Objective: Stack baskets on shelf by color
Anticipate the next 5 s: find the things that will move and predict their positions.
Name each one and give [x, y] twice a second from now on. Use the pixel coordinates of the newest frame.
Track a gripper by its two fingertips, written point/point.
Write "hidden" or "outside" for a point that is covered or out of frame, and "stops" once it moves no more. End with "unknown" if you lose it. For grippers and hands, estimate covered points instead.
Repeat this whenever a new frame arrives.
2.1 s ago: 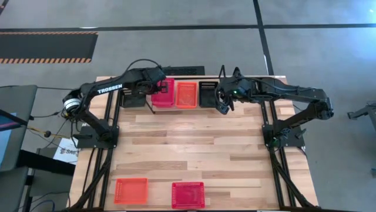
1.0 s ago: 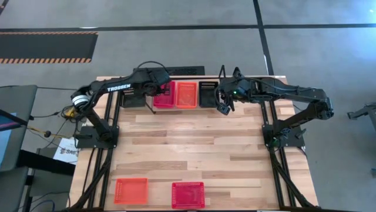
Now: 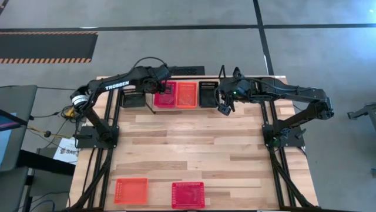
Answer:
robot's left gripper: [156, 90]/[161, 91] [154, 82]/[159, 84] [139, 93]/[142, 97] [123, 107]/[125, 111] [126, 105]/[127, 110] [131, 103]/[132, 107] [134, 95]/[136, 99] [133, 100]/[135, 104] [133, 101]/[135, 104] [120, 93]/[124, 96] [117, 93]/[122, 93]
robot's right gripper: [218, 93]/[219, 90] [219, 93]/[220, 91] [218, 95]/[219, 93] [217, 98]/[218, 95] [203, 117]/[203, 115] [207, 120]/[207, 117] [207, 121]/[207, 118] [209, 121]/[209, 118] [211, 123]/[210, 120] [211, 123]/[211, 120] [213, 130]/[212, 126]

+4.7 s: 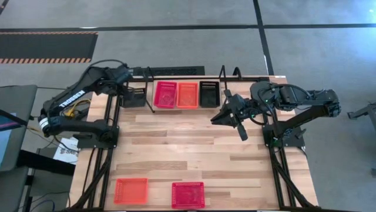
black plastic basket: [133, 98] [133, 98] [133, 98] [133, 98] [133, 98] [133, 98] [134, 97] [132, 100] [120, 87] [107, 77] [108, 78]
robot's left gripper: [116, 91]/[121, 92] [115, 100]/[120, 100] [122, 106]/[126, 106] [118, 100]/[123, 100] [119, 97]/[123, 96] [118, 99]/[122, 99] [120, 102]/[125, 102] [120, 103]/[120, 103] [106, 92]/[106, 92] [96, 83]/[96, 83] [96, 81]/[96, 81]
robot's right gripper: [212, 124]/[211, 120] [215, 133]/[214, 130] [216, 134]/[214, 130] [216, 134]/[215, 131] [215, 134]/[214, 130] [215, 134]/[214, 130] [215, 134]/[214, 130] [215, 134]/[214, 130] [213, 126]/[212, 123] [199, 99]/[200, 97] [160, 85]/[162, 79]

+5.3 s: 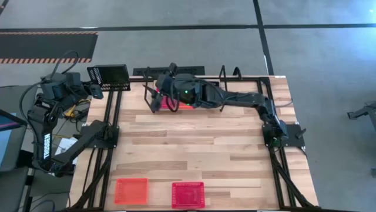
black plastic basket: [109, 78] [112, 74] [134, 66] [155, 57] [160, 52] [160, 47] [160, 43] [164, 46] [167, 49] [168, 50] [168, 54]
robot's left gripper: [97, 80]/[97, 80] [99, 76]/[99, 76] [112, 60]/[112, 60] [144, 53]/[144, 53] [151, 51]/[151, 51] [152, 49]/[152, 49] [145, 40]/[145, 40] [150, 43]/[150, 43] [151, 44]/[151, 44] [155, 48]/[155, 48] [155, 52]/[157, 54]
robot's right gripper: [144, 83]/[150, 73] [142, 80]/[149, 71] [151, 74]/[158, 64] [160, 68]/[167, 59] [178, 64]/[187, 57] [186, 57]/[194, 52] [172, 61]/[181, 55] [175, 61]/[184, 55] [179, 62]/[188, 57] [183, 54]/[190, 50] [184, 53]/[185, 53]

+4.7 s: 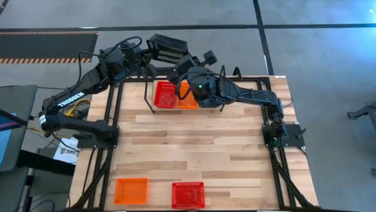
black plastic basket: [167, 49] [169, 57] [186, 85] [205, 92] [212, 94] [211, 93] [210, 93] [212, 96] stops
robot's left gripper: [155, 49]/[155, 49] [147, 51]/[152, 58] [131, 83]/[134, 91] [130, 88]/[134, 96] [134, 88]/[138, 94] [139, 88]/[144, 95] stops
robot's right gripper: [184, 53]/[185, 52] [184, 53]/[184, 53] [196, 66]/[196, 66] [214, 75]/[214, 75] [207, 78]/[207, 78] [204, 79]/[204, 79] [204, 77]/[204, 77] [209, 83]/[209, 83] [208, 84]/[207, 82] [206, 81]/[205, 79] [200, 94]/[200, 94]

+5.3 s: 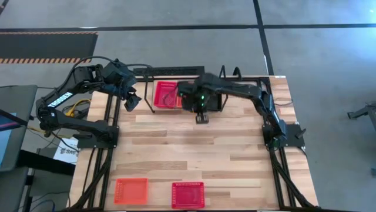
robot's right gripper: [199, 112]/[199, 112] [206, 126]/[206, 126] [207, 109]/[207, 109] [204, 124]/[204, 124] [205, 144]/[205, 144] [203, 167]/[203, 167] [198, 181]/[198, 179] [197, 192]/[197, 184] [197, 192]/[196, 184] [195, 189]/[195, 185] [194, 185]/[194, 185]

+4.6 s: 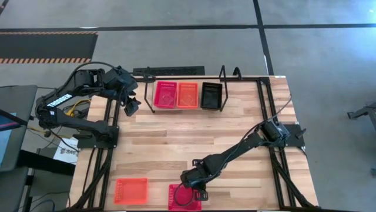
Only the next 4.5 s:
pink plastic basket: [184, 197] [184, 196] [181, 178] [179, 131] [184, 92] [184, 81] [174, 86] [168, 91] [167, 92] [166, 94]
robot's left gripper: [136, 95]/[140, 103] [134, 90]/[140, 98] [134, 90]/[140, 98] [135, 91]/[140, 99] [134, 91]/[140, 99] [134, 90]/[139, 97] [135, 89]/[139, 98] [148, 79]/[154, 86] [161, 87]/[164, 90] [156, 81]/[156, 81]
robot's right gripper: [195, 188]/[194, 184] [194, 185]/[194, 185] [193, 172]/[193, 172] [197, 128]/[197, 128] [203, 96]/[203, 96] [199, 88]/[199, 88] [184, 91]/[184, 91] [184, 98]/[184, 98] stops

